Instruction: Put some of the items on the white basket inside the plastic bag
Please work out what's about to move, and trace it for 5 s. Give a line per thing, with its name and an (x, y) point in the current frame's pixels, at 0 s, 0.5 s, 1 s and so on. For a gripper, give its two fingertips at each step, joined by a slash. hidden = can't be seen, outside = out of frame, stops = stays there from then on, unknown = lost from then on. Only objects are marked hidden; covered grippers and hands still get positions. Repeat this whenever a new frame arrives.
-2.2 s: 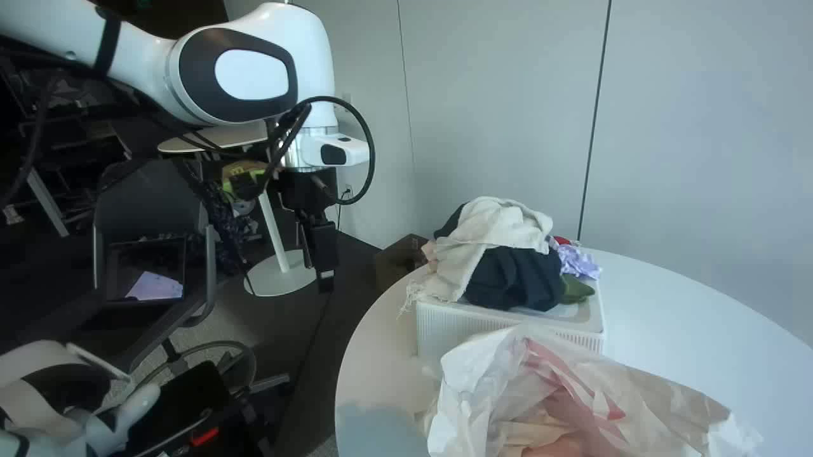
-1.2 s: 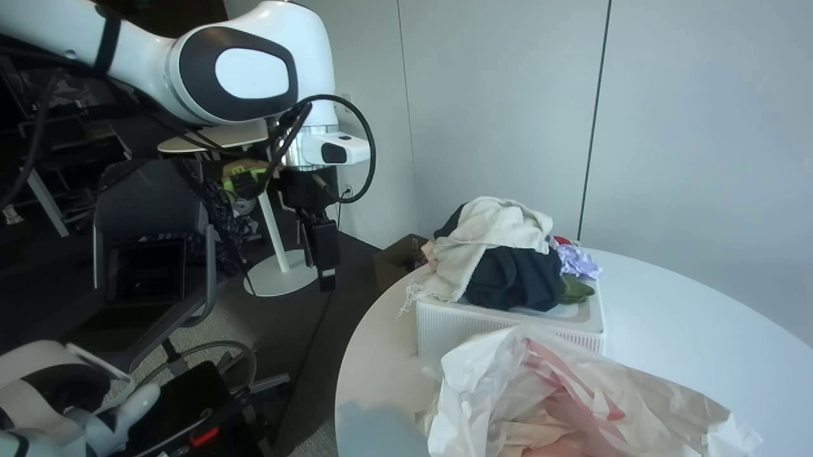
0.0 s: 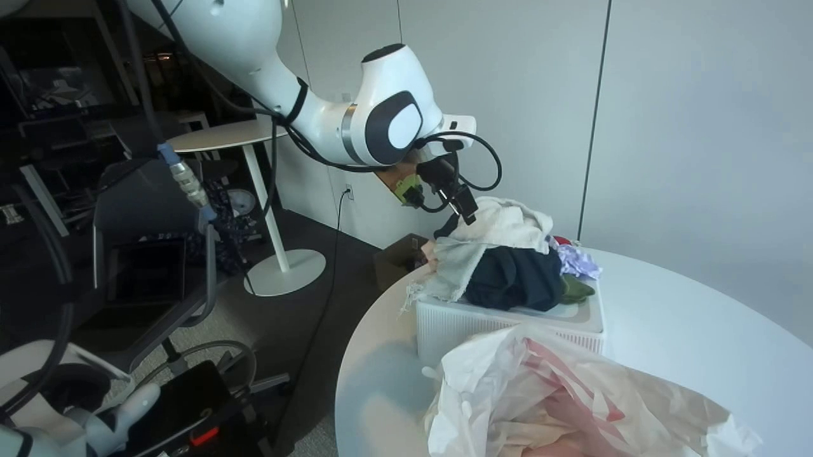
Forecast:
white towel: (480, 241) (480, 241) (480, 242) (480, 241) (478, 235) (477, 230) (490, 251) (510, 285) (531, 319) (546, 353) (560, 387)
gripper: (471, 222)/(449, 204) (481, 240)/(461, 222) (480, 254)/(463, 238) (478, 252)/(472, 246) (472, 228)/(470, 227) (473, 182)/(472, 180) (460, 175)/(461, 172) (477, 172)/(481, 166) (521, 225)/(524, 220) (554, 265)/(555, 261) (553, 330)/(553, 326)

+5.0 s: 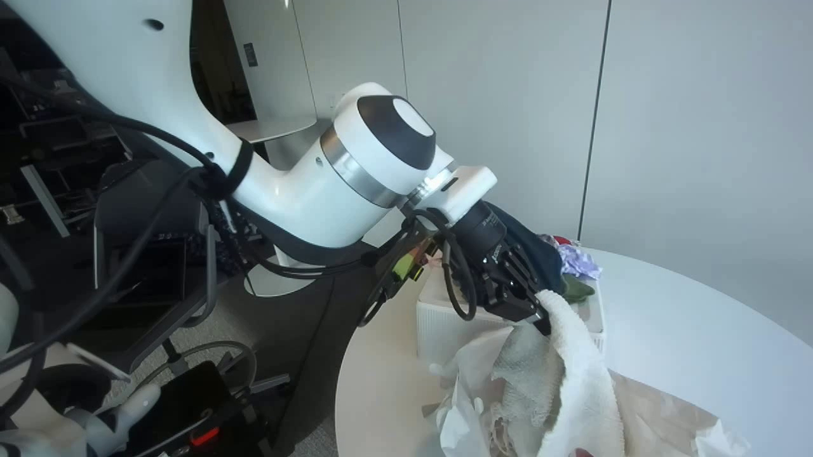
white towel: (560, 387) (540, 407) (512, 409) (485, 410) (473, 414) (470, 420) (470, 426) stops
white and red plastic bag: (573, 409) (557, 416) (539, 415) (520, 413) (508, 415) stops
gripper: (553, 330)/(553, 326) (539, 375)/(540, 371) (511, 376)/(512, 372) (473, 383)/(475, 379) (464, 391)/(466, 386) (479, 422)/(480, 417) (485, 421)/(488, 395) (522, 357)/(518, 317) (505, 268)/(493, 241) (497, 225)/(479, 208) (492, 222)/(468, 204)

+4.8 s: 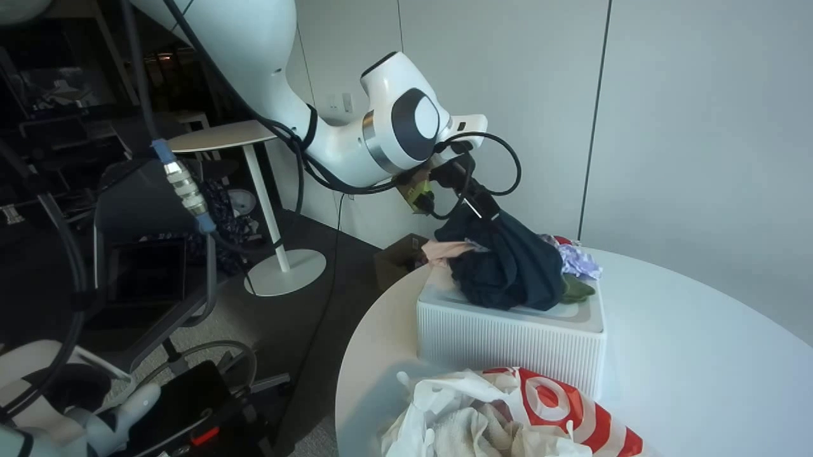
dark navy garment: (503, 260) (503, 260) (503, 260) (501, 262) (499, 263) (496, 264) (493, 259) (493, 247) (499, 239) (494, 258) (494, 267)
gripper: (498, 225)/(477, 207) (503, 224)/(476, 207) (531, 235)/(499, 221) (531, 244)/(499, 230) (517, 251)/(489, 234) (508, 251)/(496, 242) (499, 231)/(494, 227) (498, 201)/(494, 197) (501, 178)/(498, 174) (490, 206)/(486, 203) (499, 221)/(492, 216)

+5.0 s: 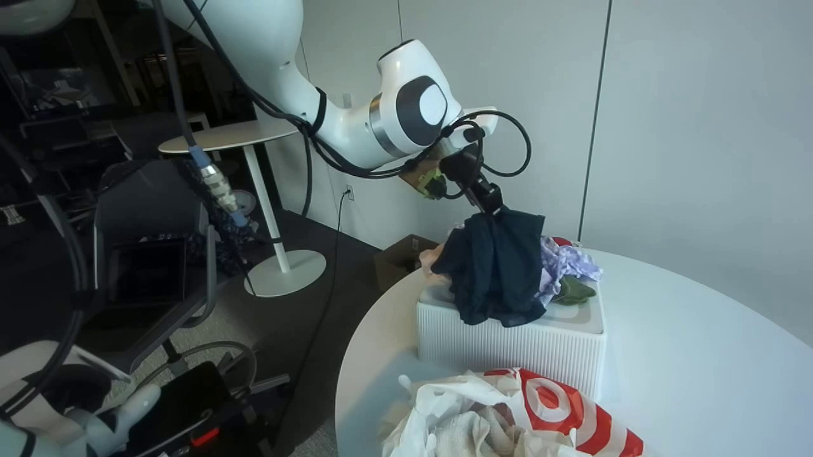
dark navy garment: (494, 267) (498, 265) (502, 274) (502, 277) (502, 277) (502, 278) (503, 279) (504, 273) (508, 255) (511, 236) (484, 203)
gripper: (499, 221)/(492, 216) (518, 189)/(496, 182) (493, 216)/(473, 209) (491, 266)/(472, 251) (468, 241)/(450, 225) (471, 244)/(453, 228) (486, 249)/(472, 237) (486, 249)/(484, 247) (489, 228)/(487, 226) (499, 175)/(498, 173) (467, 110)/(468, 108)

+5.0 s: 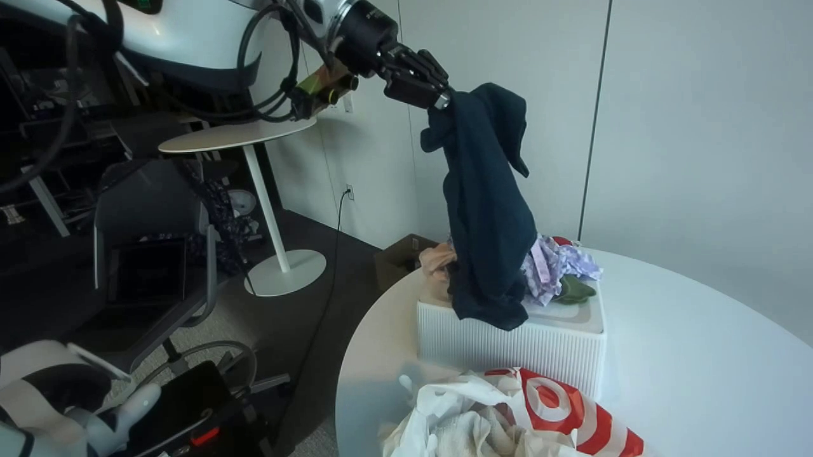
dark navy garment: (484, 203) (434, 241) (420, 244) (459, 266) (497, 289) (510, 314) (506, 340) (502, 366) (486, 403) (488, 424) (489, 431)
white and red plastic bag: (508, 418) (513, 418) (516, 418) (519, 418) (523, 419) (526, 419) stops
gripper: (467, 110)/(468, 108) (412, 60)/(417, 56) (420, 63)/(425, 59) (439, 42)/(447, 35) (503, 135)/(509, 129) (537, 142)/(538, 138) (534, 185)/(535, 181) (499, 269)/(501, 264) (461, 351)/(464, 346) (462, 410)/(466, 405) (497, 437)/(499, 432)

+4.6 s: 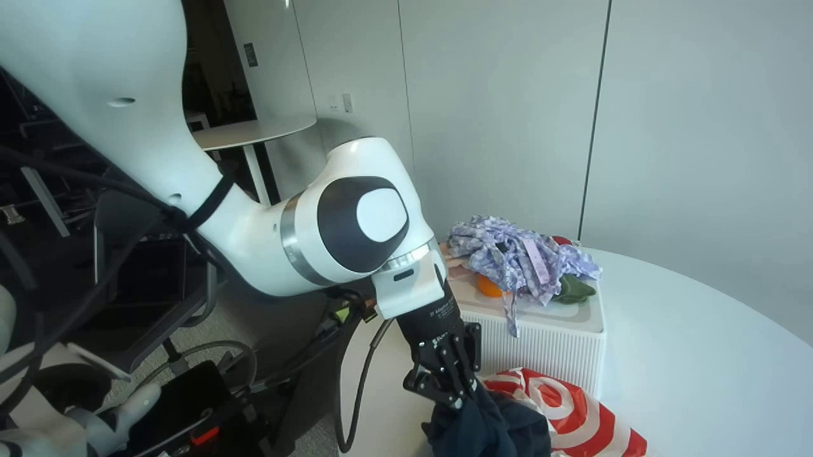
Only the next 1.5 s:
gripper: (469, 417)/(472, 412) (499, 445)/(501, 440) outside outside/(511, 447)

